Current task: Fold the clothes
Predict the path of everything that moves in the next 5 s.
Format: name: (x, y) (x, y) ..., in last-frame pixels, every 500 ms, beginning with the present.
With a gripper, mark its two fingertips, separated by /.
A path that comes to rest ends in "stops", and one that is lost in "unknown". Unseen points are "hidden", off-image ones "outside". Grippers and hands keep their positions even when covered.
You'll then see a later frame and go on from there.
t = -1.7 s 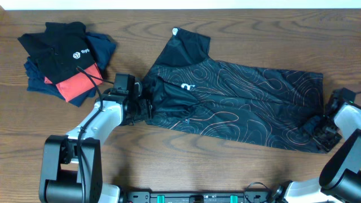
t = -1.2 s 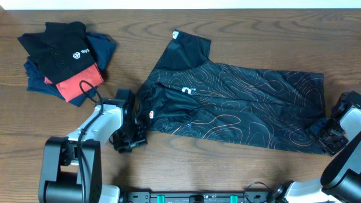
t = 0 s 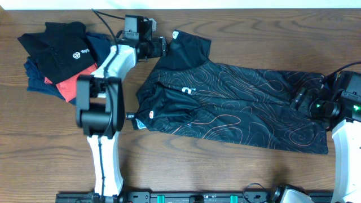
black shirt with contour-line pattern: (230, 99) (230, 100) (230, 100) (230, 100) (230, 100) (230, 101) (230, 107) (230, 115) stops
robot's left gripper: (153, 49)/(169, 47) (176, 49)/(183, 50) (171, 52)/(171, 52) (170, 58)/(171, 58) (170, 59)/(171, 59) (170, 60)/(170, 59) (167, 58)/(167, 58) (161, 85)/(162, 85) (156, 99)/(157, 99) (162, 97)/(162, 97) (163, 96)/(163, 95)
robot's right gripper: (291, 98)/(311, 110) (292, 95)/(311, 106) (301, 74)/(317, 83) (307, 73)/(322, 83) (314, 74)/(328, 85) (319, 79)/(319, 79) (328, 86)/(328, 86) (319, 113)/(320, 114) (317, 110)/(326, 117) (309, 108)/(318, 116) (311, 101)/(321, 110)

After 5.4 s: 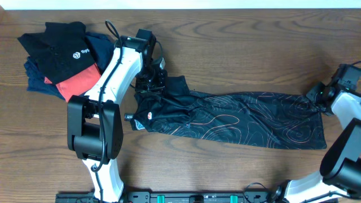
robot's left gripper: (163, 96)/(163, 95) (163, 95)/(164, 95) (157, 100)/(157, 100) (151, 112)/(151, 112) (143, 119)/(156, 118) (152, 101)/(166, 100) (178, 91)/(192, 90) (182, 91)/(183, 91) (183, 96)/(183, 96) (202, 113)/(202, 113) (189, 109)/(200, 111)
robot's right gripper: (310, 94)/(320, 102) (310, 99)/(310, 99) (326, 105)/(326, 105) (330, 120)/(330, 120) (322, 117)/(336, 129) (313, 121)/(330, 134) (311, 120)/(328, 133) stops

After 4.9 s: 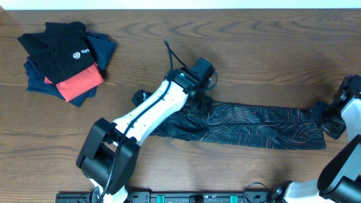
black shirt with contour-line pattern: (227, 123) (227, 123) (227, 123) (227, 122) (225, 120) (217, 120) (214, 120) stops
robot's left gripper: (195, 112)/(206, 115) (158, 104)/(170, 103) (146, 102)/(157, 99) (136, 97)/(148, 94) (132, 94)/(143, 90) stops
robot's right gripper: (311, 118)/(328, 132) (307, 124)/(327, 134) (308, 123)/(320, 129) (316, 122)/(316, 122) (320, 110)/(320, 110) (268, 110)/(268, 110) (240, 112)/(249, 113) (258, 116)/(268, 117) (251, 127)/(261, 128) (224, 128)/(231, 128) (237, 117)/(248, 117)

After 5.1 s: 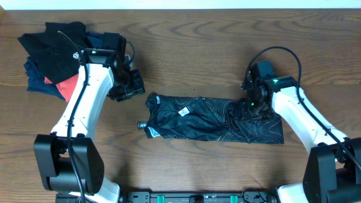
black shirt with contour-line pattern: (214, 120) (214, 120) (214, 120) (214, 120) (214, 120) (214, 120) (215, 120) (219, 120) (190, 117) (177, 116) (196, 120)
robot's left gripper: (131, 96)/(143, 92) (131, 96)/(143, 92) (131, 96)/(143, 92) (131, 96)/(143, 92) (131, 96)/(143, 92) (128, 97)/(147, 91) (140, 114)/(159, 108) (168, 121)/(176, 119) (133, 106)/(133, 106) (156, 107)/(157, 107) (209, 120)/(213, 122)
robot's right gripper: (240, 117)/(251, 116) (244, 127)/(255, 126) (233, 131)/(233, 131) (219, 125)/(224, 124) (225, 108)/(237, 108) (220, 99)/(232, 98) (239, 101)/(255, 101) (242, 102)/(258, 103) (249, 105)/(265, 106) (261, 108)/(278, 112) (261, 109)/(278, 112)

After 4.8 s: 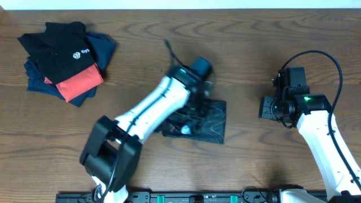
black shirt with contour-line pattern: (195, 120) (197, 120) (200, 121) (201, 121) (209, 119) (211, 119) (213, 118) (217, 117) (220, 117) stops
robot's left gripper: (200, 118)/(202, 119) (211, 114)/(220, 116) (182, 91)/(192, 91) (149, 98)/(160, 95) (149, 104)/(161, 101) (160, 102)/(174, 100) (174, 108)/(189, 107) (176, 120)/(191, 120) (177, 98)/(194, 97) (184, 88)/(202, 90) (181, 112)/(198, 113)
robot's right gripper: (261, 109)/(278, 112) (261, 111)/(278, 114) (242, 115)/(256, 113) (205, 124)/(217, 115) (241, 104)/(253, 105) (235, 103)/(249, 104) (221, 115)/(231, 114) (247, 118)/(260, 119) (249, 115)/(265, 116) (250, 107)/(270, 110) (240, 121)/(258, 125)

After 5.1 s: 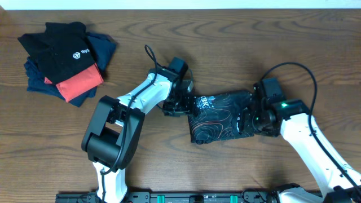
black shirt with contour-line pattern: (222, 116) (222, 115) (222, 111) (221, 111) (223, 111) (226, 113) (224, 114) (224, 114) (224, 115) (221, 116) (172, 76)
robot's left gripper: (181, 117)/(197, 117) (175, 134)/(190, 133) (177, 127)/(191, 126) (185, 87)/(202, 88) (182, 116)/(199, 114) (184, 144)/(200, 144) (188, 88)/(209, 95) (200, 82)/(217, 88) (220, 95)/(232, 99) (222, 101)/(223, 101) (176, 62)/(177, 62)
robot's right gripper: (239, 126)/(256, 129) (233, 132)/(245, 135) (243, 102)/(258, 106) (241, 101)/(261, 104) (244, 108)/(265, 111) (247, 110)/(269, 112) (248, 112)/(272, 114) (249, 114)/(274, 117) (249, 116)/(274, 119) (249, 116)/(274, 119) (252, 113)/(278, 116)

